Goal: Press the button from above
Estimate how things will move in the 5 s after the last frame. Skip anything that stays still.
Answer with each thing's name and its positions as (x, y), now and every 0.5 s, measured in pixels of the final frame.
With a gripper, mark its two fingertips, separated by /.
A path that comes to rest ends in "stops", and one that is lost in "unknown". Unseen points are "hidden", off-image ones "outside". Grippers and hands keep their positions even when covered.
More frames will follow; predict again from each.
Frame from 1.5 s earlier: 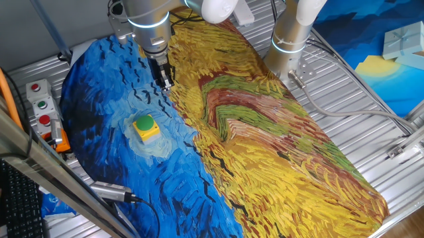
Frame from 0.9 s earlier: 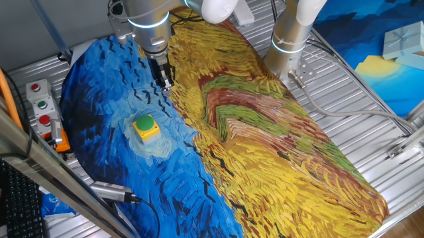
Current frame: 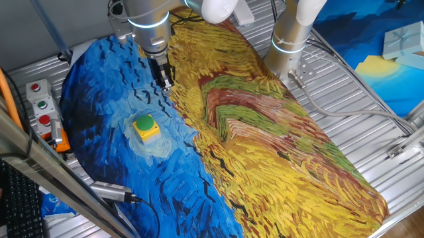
right gripper: (397, 9)/(399, 9) (397, 11)/(400, 11) (398, 13)/(400, 14) (398, 15)/(401, 16) (400, 11)/(403, 12) (401, 9)/(404, 10) outside (415, 14)/(418, 15) (411, 20)/(413, 20) (408, 20)/(411, 20) (405, 22)/(408, 23)

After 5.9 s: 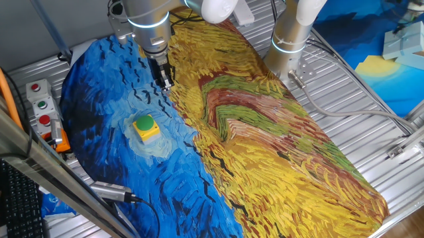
right gripper: (392, 32)/(395, 34) (388, 35)/(391, 36) (384, 38)/(386, 39) (385, 43)/(387, 45) (384, 50)/(387, 51) (384, 47)/(387, 48) (384, 44)/(386, 46) (382, 45)/(385, 47) (381, 46)/(384, 47) (378, 43)/(381, 45) (375, 42)/(378, 43)

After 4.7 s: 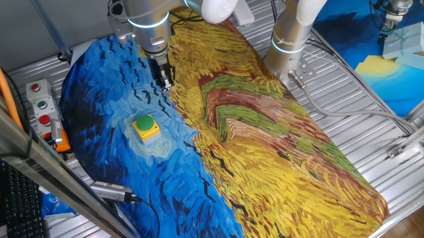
right gripper: (378, 43)/(380, 44) (374, 41)/(376, 42) (372, 40)/(375, 42) (372, 41)/(375, 43) (371, 44)/(374, 45) (368, 49)/(371, 50) (372, 50)/(375, 51) (375, 53)/(378, 54) (378, 55)/(381, 56) stops

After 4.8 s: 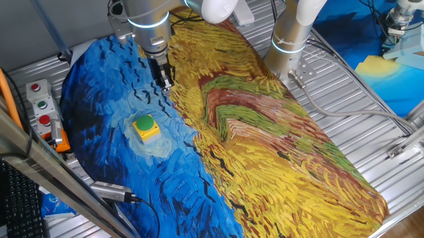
light blue gift box: (404, 40) (405, 40) (406, 41) (406, 41) (406, 41) (406, 41) (407, 41) (410, 40) (413, 39) (417, 38) (420, 38)
right gripper: (380, 55)/(382, 56) (381, 54)/(384, 56) (382, 54)/(385, 55) (382, 54)/(385, 55) (380, 56)/(382, 57) (379, 56)/(382, 58) (381, 55)/(384, 56) (385, 53)/(387, 54) (389, 50)/(391, 52) (393, 48)/(395, 49) (397, 46)/(400, 48)

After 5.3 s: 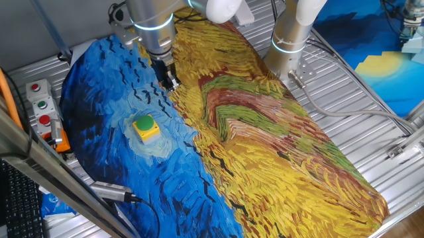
left gripper: (170, 92)/(174, 91) (171, 99)/(175, 97) (170, 99)/(174, 98) (169, 100)/(173, 99) (167, 100)/(171, 99) (158, 103)/(162, 102) (146, 109)/(150, 108) (140, 114)/(144, 113) (139, 119)/(143, 118) stops
right gripper: (399, 46)/(402, 47) (400, 44)/(403, 46) (395, 45)/(398, 46) (395, 45)/(397, 46) (397, 44)/(399, 46) (399, 44)/(401, 45) (401, 42)/(404, 43) (402, 42)/(405, 43) (403, 44)/(405, 45) (405, 40)/(407, 42) (406, 35)/(409, 36)

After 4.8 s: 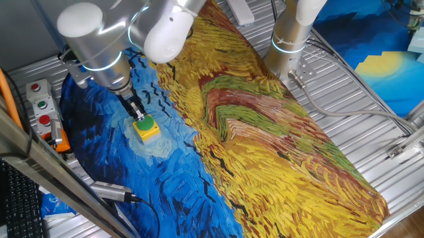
left gripper: (139, 120)/(143, 119) (140, 121)/(144, 120) (140, 121)/(144, 120) (140, 122)/(144, 121) (141, 123)/(145, 122) (142, 123)/(146, 121) (134, 113)/(138, 112) stops
right gripper: (407, 34)/(409, 35) (405, 36)/(408, 38) (408, 35)/(411, 36) (407, 34)/(410, 35) (404, 37)/(406, 39) (406, 41)/(408, 42) (415, 42)/(417, 43) (417, 41)/(420, 42) (417, 39)/(420, 41) (416, 37)/(419, 39) (415, 35)/(418, 36)

